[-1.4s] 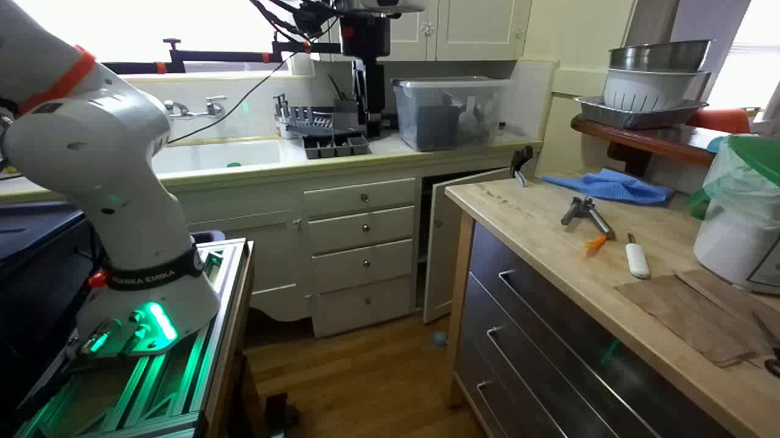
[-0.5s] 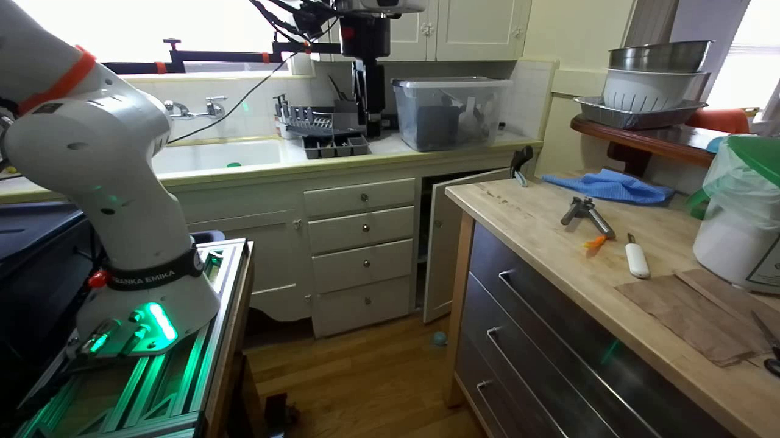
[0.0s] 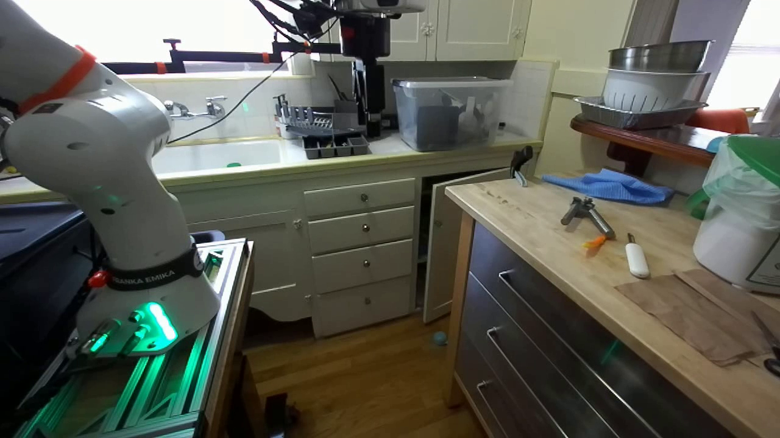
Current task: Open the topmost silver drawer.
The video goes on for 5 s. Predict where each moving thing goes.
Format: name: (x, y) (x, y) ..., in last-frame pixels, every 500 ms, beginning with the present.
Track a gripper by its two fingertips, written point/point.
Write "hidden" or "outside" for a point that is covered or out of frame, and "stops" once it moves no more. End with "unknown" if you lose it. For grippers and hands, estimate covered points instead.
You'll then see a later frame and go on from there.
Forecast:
gripper: (374, 136)/(365, 126) (379, 146)/(379, 134) (387, 217)/(402, 192) (392, 210)/(406, 186) (397, 218)/(414, 193) (434, 273)/(459, 240) (493, 306)/(519, 273) (505, 328)/(531, 294) stops

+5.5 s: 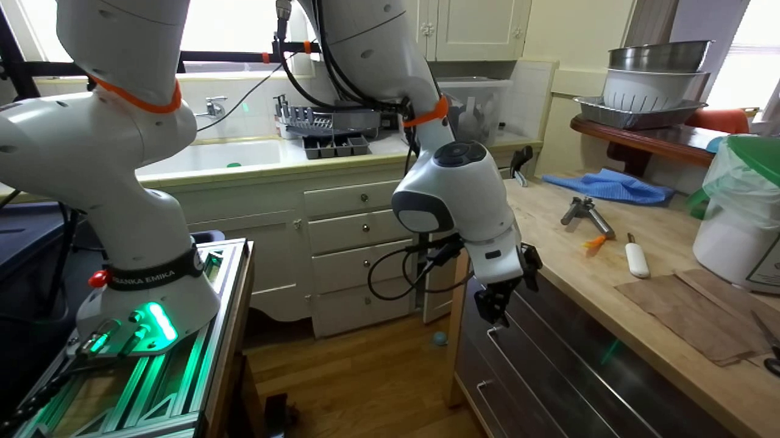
gripper: (505, 323)/(531, 290) (507, 331)/(534, 299) (516, 334)/(538, 307) (524, 335)/(537, 319) (530, 335)/(544, 316) (533, 340)/(543, 327) (530, 343)/(540, 329) (534, 342)/(547, 321) (538, 345)/(549, 328) (538, 350)/(539, 349) (532, 355)/(539, 344)

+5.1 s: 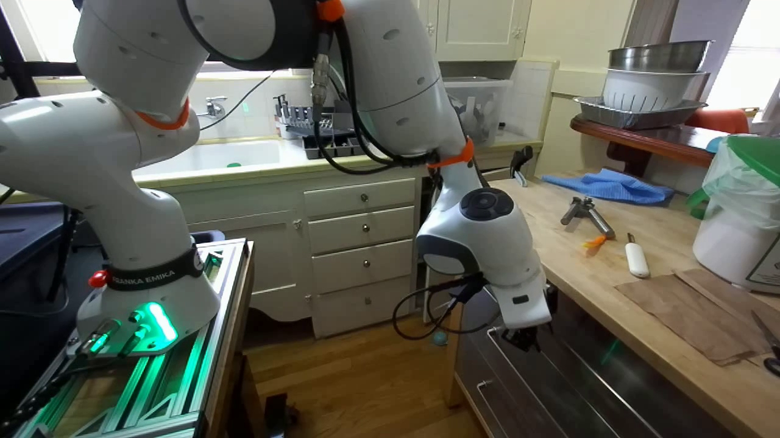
silver drawer with bar handle: (583, 347) (583, 347) (583, 347) (583, 347) (581, 347) (571, 353) (563, 356) (558, 356) (554, 356) (546, 356) (539, 356)
gripper: (535, 348)/(546, 331) (526, 352)/(550, 319) (531, 360)/(554, 327) (544, 353)/(555, 336) (544, 346)/(550, 339) (508, 355)/(514, 350) (471, 364)/(478, 359) (473, 360)/(480, 354) (465, 366)/(472, 361) (453, 369)/(460, 363) (423, 376)/(431, 371)

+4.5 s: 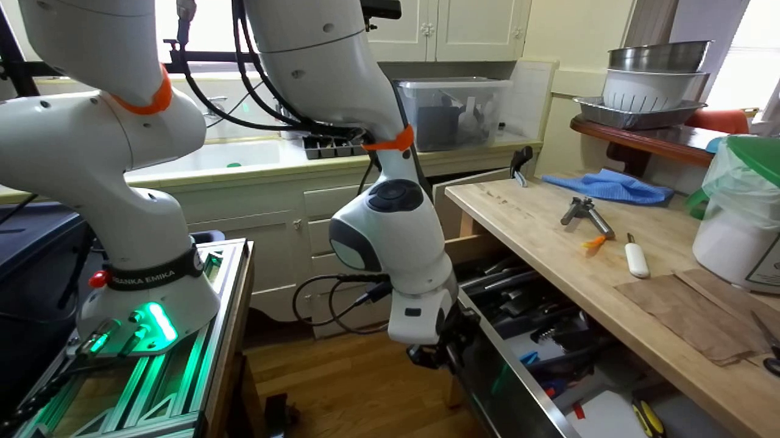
silver drawer with bar handle: (546, 356) (539, 356) (532, 356) stops
gripper: (451, 369)/(458, 364) (420, 376)/(428, 371) (403, 351)/(411, 346) (369, 319)/(387, 309) (359, 270)/(395, 243) (364, 272)/(398, 242) (419, 301)/(425, 276) (457, 308)/(457, 306) (453, 326)/(453, 326) (451, 336)/(451, 336) (452, 336)/(452, 336)

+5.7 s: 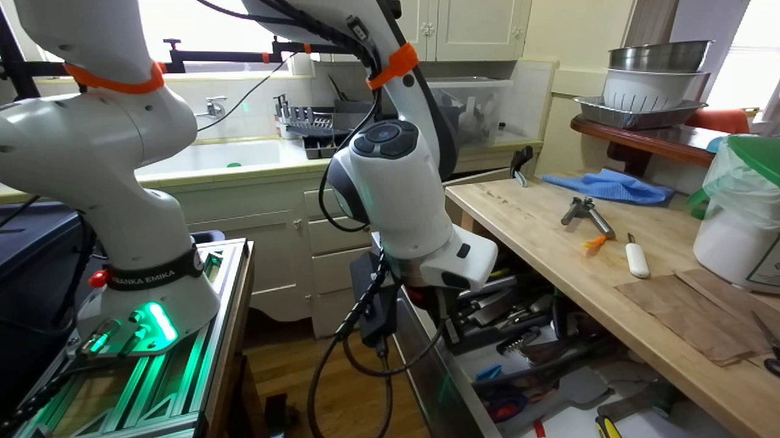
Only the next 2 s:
silver drawer with bar handle: (524, 355) (511, 356) (497, 356) stops
gripper: (451, 343)/(451, 342) (430, 363)/(429, 363) (443, 364)/(443, 363) (465, 363)/(465, 362) (471, 366)/(472, 344)

